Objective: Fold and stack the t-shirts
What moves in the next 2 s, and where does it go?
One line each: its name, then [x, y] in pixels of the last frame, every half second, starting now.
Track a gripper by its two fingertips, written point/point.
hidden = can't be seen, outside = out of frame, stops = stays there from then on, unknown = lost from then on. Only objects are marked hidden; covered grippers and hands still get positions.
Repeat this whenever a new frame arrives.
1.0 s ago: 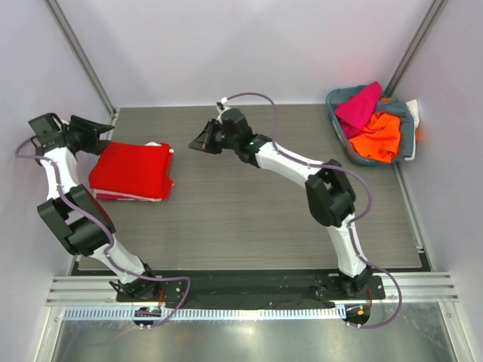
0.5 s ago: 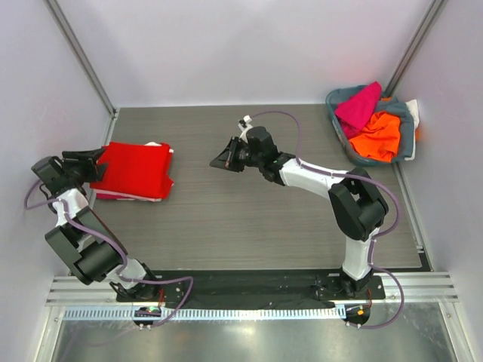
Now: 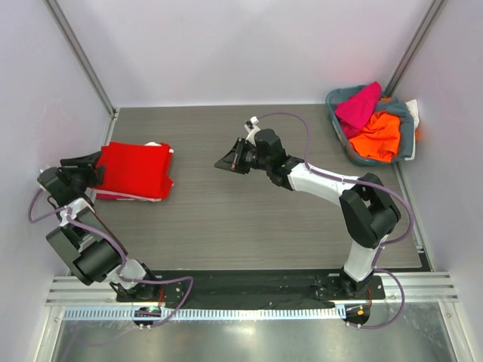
robot's left gripper: [103, 164]/[99, 153] [104, 167]/[101, 156] [170, 148]/[177, 140] [209, 197]/[231, 196] [189, 193]/[214, 190]
robot's right gripper: [216, 166]/[216, 166] [229, 170]/[229, 170] [282, 160]/[283, 161] [306, 194]/[329, 200] [310, 193]/[332, 199]

